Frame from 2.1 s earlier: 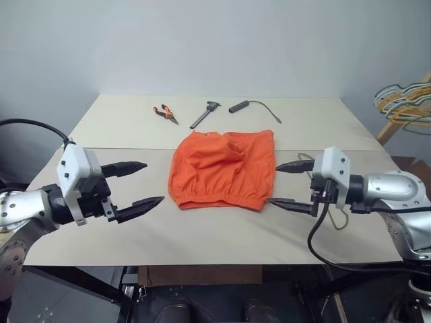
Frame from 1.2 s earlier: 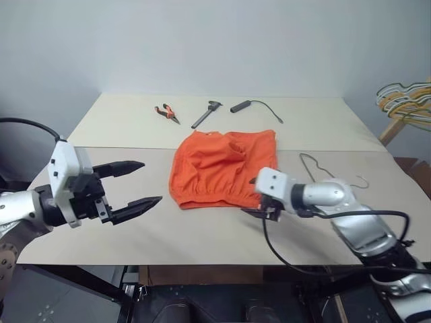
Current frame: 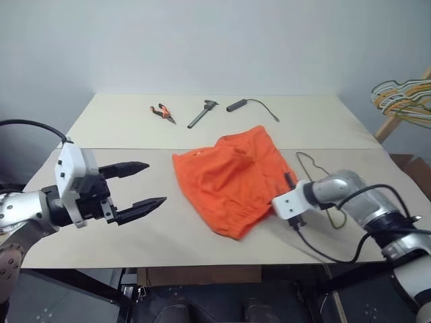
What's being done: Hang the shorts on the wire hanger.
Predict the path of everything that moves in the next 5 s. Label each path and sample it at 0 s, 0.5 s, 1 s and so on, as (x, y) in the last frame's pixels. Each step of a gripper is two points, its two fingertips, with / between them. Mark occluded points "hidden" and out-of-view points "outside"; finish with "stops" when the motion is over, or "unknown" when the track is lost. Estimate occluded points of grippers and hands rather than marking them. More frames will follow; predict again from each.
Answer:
orange shorts: (233, 180) (241, 178) (243, 177) (244, 176) (248, 176) (249, 178) (245, 179) (243, 178) (236, 174) (208, 184) (195, 143)
green wire hanger: (328, 187) (326, 185) (325, 184) (325, 185) (326, 186) (322, 184) (316, 181) (311, 179) (306, 177) (313, 178) (317, 177)
left gripper: (150, 165)/(167, 198) (159, 163)/(174, 197) (163, 165)/(177, 199) (163, 166)/(176, 199) (168, 171)/(176, 202) (178, 175)/(177, 201) (187, 178)/(183, 194) (188, 180)/(185, 188) (171, 184)/(169, 187) (130, 227)/(129, 231) (124, 150)/(123, 154)
right gripper: (274, 201)/(273, 205) (280, 189)/(283, 200) (269, 199)/(266, 228) (263, 210)/(258, 224) (271, 218)/(270, 222) (283, 219)/(283, 223) (283, 219)/(282, 223) (280, 216)/(279, 220) (270, 207)/(270, 211) (255, 204)/(256, 209) (254, 129)/(254, 134)

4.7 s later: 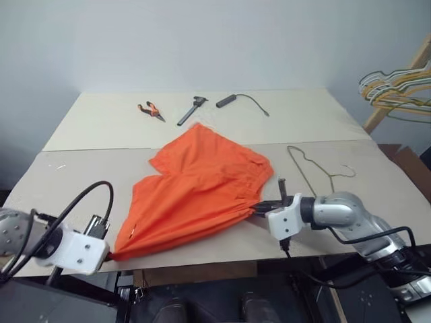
orange shorts: (194, 192) (195, 110) (213, 71) (209, 122) (195, 176) (193, 195) (194, 205) stops
green wire hanger: (319, 179) (316, 176) (310, 174) (301, 170) (304, 169) (313, 171) (319, 173) (319, 173) (320, 172) (321, 172) (335, 166)
left gripper: (116, 254)/(114, 258) (130, 80)/(128, 84) (138, 11)/(137, 15) (142, 112)/(141, 115) (141, 227)/(140, 230) (141, 267)/(138, 271) (141, 279)/(136, 285) (158, 239)/(153, 271) (178, 192)/(179, 225) (193, 155)/(201, 189) (192, 154)/(199, 189)
right gripper: (250, 207)/(251, 212) (257, 77)/(256, 81) (281, 37)/(280, 42) (271, 121)/(270, 126) (256, 188)/(256, 193) (258, 207)/(259, 216) (261, 219)/(263, 235) (281, 211)/(282, 227) (306, 202)/(307, 212) (327, 196)/(327, 199) (332, 197)/(333, 200)

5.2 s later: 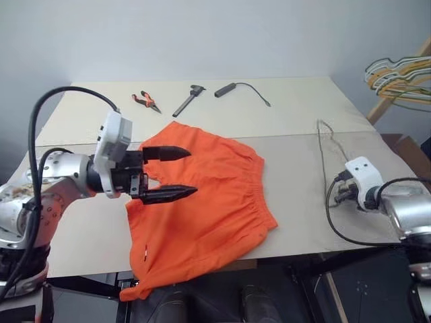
green wire hanger: (341, 164) (302, 150) (263, 136) (237, 129) (233, 136) (229, 142) (228, 141) (229, 144) (231, 149) (301, 176) (318, 205)
left gripper: (191, 153)/(198, 189) (194, 154)/(201, 184) (197, 154)/(205, 179) (202, 156)/(208, 171) (196, 161)/(200, 171) (191, 165)/(192, 170) (189, 165)/(189, 168) (190, 167)/(191, 170) (189, 162)/(189, 178) (172, 157)/(177, 187) (185, 163)/(188, 197)
right gripper: (334, 197)/(335, 201) (314, 168)/(315, 172) (293, 139)/(294, 143) (278, 123)/(279, 128) (276, 127)/(276, 145) (274, 132)/(273, 161) (261, 150)/(259, 178) (259, 161)/(259, 168) (263, 176)/(263, 179) (308, 218)/(308, 220) (316, 246)/(317, 248)

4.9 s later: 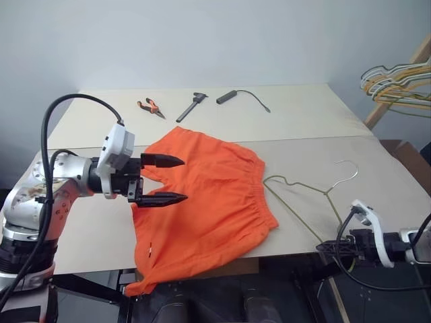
orange shorts: (199, 205) (200, 205) (202, 205) (202, 205) (203, 204) (204, 203) (210, 201) (212, 191) (201, 193) (197, 197) (194, 200)
green wire hanger: (318, 205) (320, 205) (322, 205) (316, 206) (292, 196) (278, 180) (281, 166) (275, 133) (228, 124) (207, 132) (204, 136)
left gripper: (185, 163)/(189, 197) (184, 164)/(187, 199) (182, 166)/(185, 200) (180, 165)/(184, 199) (179, 165)/(182, 200) (176, 167)/(180, 202) (175, 168)/(178, 203) (173, 147)/(176, 183) (163, 105)/(162, 145) (167, 117)/(165, 157) (169, 138)/(169, 155)
right gripper: (316, 246)/(317, 248) (318, 245)/(318, 248) (319, 245)/(320, 248) (318, 250)/(318, 253) (295, 235)/(295, 238) (278, 214)/(279, 216) (280, 200)/(281, 202) (283, 174)/(283, 177) (256, 161)/(257, 164) (243, 162)/(244, 165) (241, 163)/(242, 166)

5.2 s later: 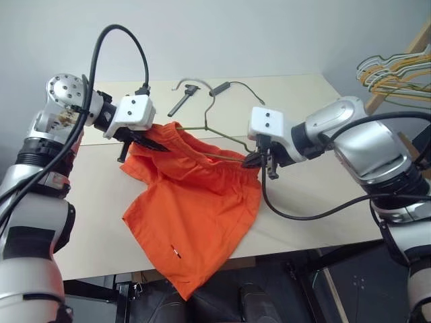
orange shorts: (193, 201) (193, 201) (193, 201) (191, 201) (193, 201) (203, 204) (207, 205) stops
green wire hanger: (203, 137) (201, 134) (198, 130) (195, 128) (191, 132) (186, 146) (187, 155) (187, 168) (190, 170) (194, 168) (199, 165)
left gripper: (169, 147)/(170, 151) (167, 149)/(167, 152) (164, 150)/(165, 153) (162, 149)/(163, 152) (159, 153)/(160, 156) (154, 164)/(155, 167) (155, 170)/(155, 173) (151, 178)/(151, 181) (156, 178)/(156, 182) (161, 176)/(162, 180) (167, 172)/(168, 176)
right gripper: (241, 163)/(242, 166) (284, 148)/(275, 163) (300, 146)/(286, 166) (259, 169)/(253, 179) (241, 179)/(241, 181) (258, 177)/(258, 180) (261, 176)/(261, 179) (261, 177)/(261, 180) (253, 164)/(251, 174) (244, 145)/(238, 168) (216, 144)/(210, 168)

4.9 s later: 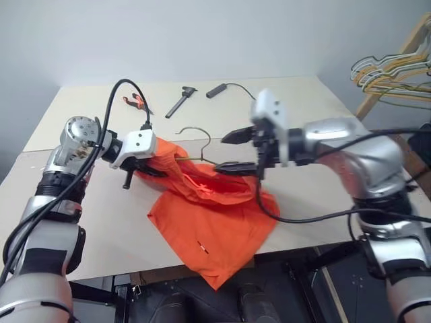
orange shorts: (209, 208) (208, 208) (209, 207) (211, 205) (212, 205) (213, 206) (215, 204) (215, 202) (222, 192) (221, 192) (226, 191)
green wire hanger: (199, 166) (198, 163) (204, 163) (211, 161) (215, 159) (223, 171) (225, 164) (225, 153) (222, 136) stops
left gripper: (167, 172)/(168, 176) (168, 172)/(168, 175) (157, 148)/(165, 173) (146, 153)/(151, 176) (142, 153)/(144, 161) (135, 144)/(135, 152) (132, 145)/(132, 162) (129, 147)/(128, 174) (174, 117)/(168, 150) (186, 148)/(187, 153) (186, 147)/(187, 151)
right gripper: (220, 141)/(213, 169) (199, 157)/(197, 165) (200, 161)/(199, 164) (206, 157)/(205, 161) (210, 156)/(209, 159) (219, 166)/(218, 170) (221, 159)/(220, 163) (221, 150)/(220, 153) (217, 131)/(217, 135) (218, 136)/(217, 139) (227, 125)/(224, 139)

